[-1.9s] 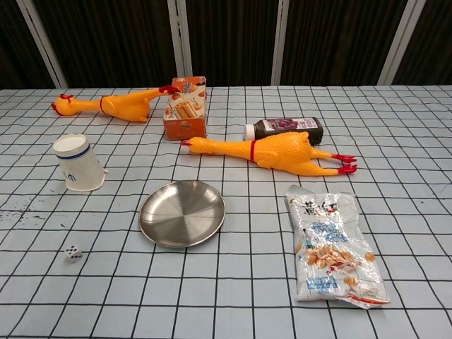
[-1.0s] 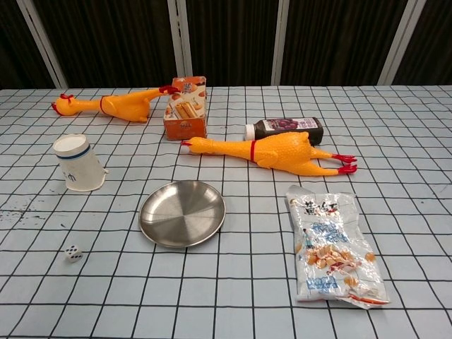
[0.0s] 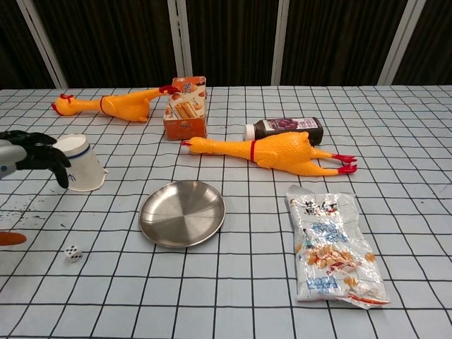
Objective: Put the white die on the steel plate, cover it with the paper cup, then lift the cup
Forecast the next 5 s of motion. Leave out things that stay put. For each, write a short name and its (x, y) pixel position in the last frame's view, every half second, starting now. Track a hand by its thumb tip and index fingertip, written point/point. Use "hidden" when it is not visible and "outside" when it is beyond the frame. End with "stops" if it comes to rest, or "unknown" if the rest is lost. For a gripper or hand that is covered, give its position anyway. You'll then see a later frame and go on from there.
white die: (73, 254) (73, 254) (73, 254) (73, 254) (73, 254) (73, 254) (72, 254) (70, 255) (81, 240) (120, 215) (162, 205)
robot hand with orange thumb: (23, 239)/(64, 186) (55, 260)/(86, 223) (60, 264)/(85, 233) (59, 265)/(83, 235) (60, 258)/(79, 236) (66, 262)/(82, 241) (69, 266)/(83, 247) (69, 265)/(78, 249) (80, 250)/(89, 234) (119, 224)/(127, 209) (160, 215)/(169, 201)

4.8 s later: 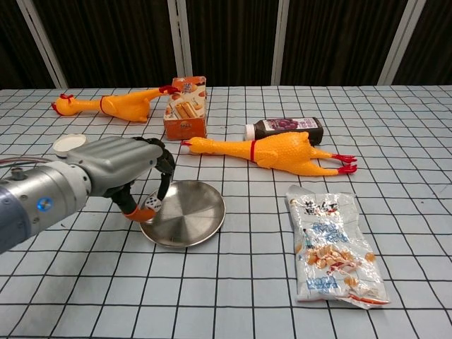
white die: (153, 204) (174, 207) (187, 208) stops
robot hand with orange thumb: (152, 213)/(160, 198) (173, 217)/(182, 204) (189, 220)/(205, 192) (184, 181)/(211, 138) (58, 106)/(89, 57) (19, 123)/(41, 62) (40, 148)/(65, 88) (50, 162)/(74, 114) (61, 152)/(81, 119) (66, 152)/(85, 126) (69, 158)/(88, 133)

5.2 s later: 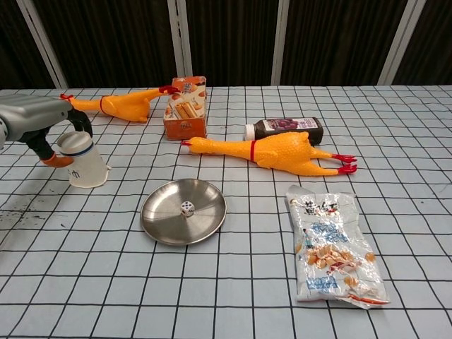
white paper cup with blue stripe: (83, 160) (91, 151) (120, 138) (163, 154) (184, 190) (189, 192) (198, 201) (190, 195) (191, 200) (190, 200) (194, 204)
round steel plate: (184, 211) (184, 211) (184, 211) (184, 211) (184, 211) (184, 212) (192, 220) (192, 219) (192, 220) stops
robot hand with orange thumb: (71, 160)/(90, 136) (81, 150)/(96, 126) (108, 136)/(123, 110) (151, 151)/(168, 123) (176, 189)/(193, 160) (182, 192)/(199, 164) (190, 200)/(210, 171) (183, 194)/(201, 165) (184, 198)/(201, 169) (183, 199)/(199, 169) (189, 203)/(204, 173)

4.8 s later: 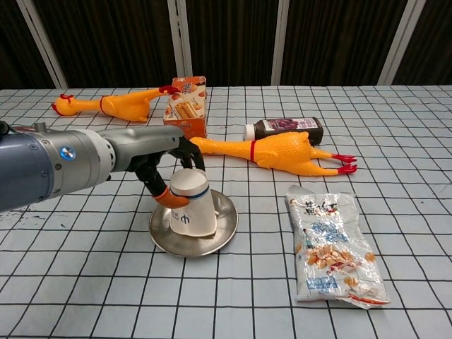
white paper cup with blue stripe: (193, 203) (195, 205) (189, 199) (190, 201) (191, 192) (201, 206) (207, 204) (216, 173) (150, 116) (51, 98) (24, 130)
robot hand with orange thumb: (187, 202)/(203, 172) (191, 203)/(205, 174) (184, 198)/(197, 168) (184, 201)/(200, 170) (186, 194)/(203, 162) (195, 205)/(211, 174) (200, 202)/(214, 171) (205, 169)/(218, 137) (137, 111)/(153, 77) outside outside

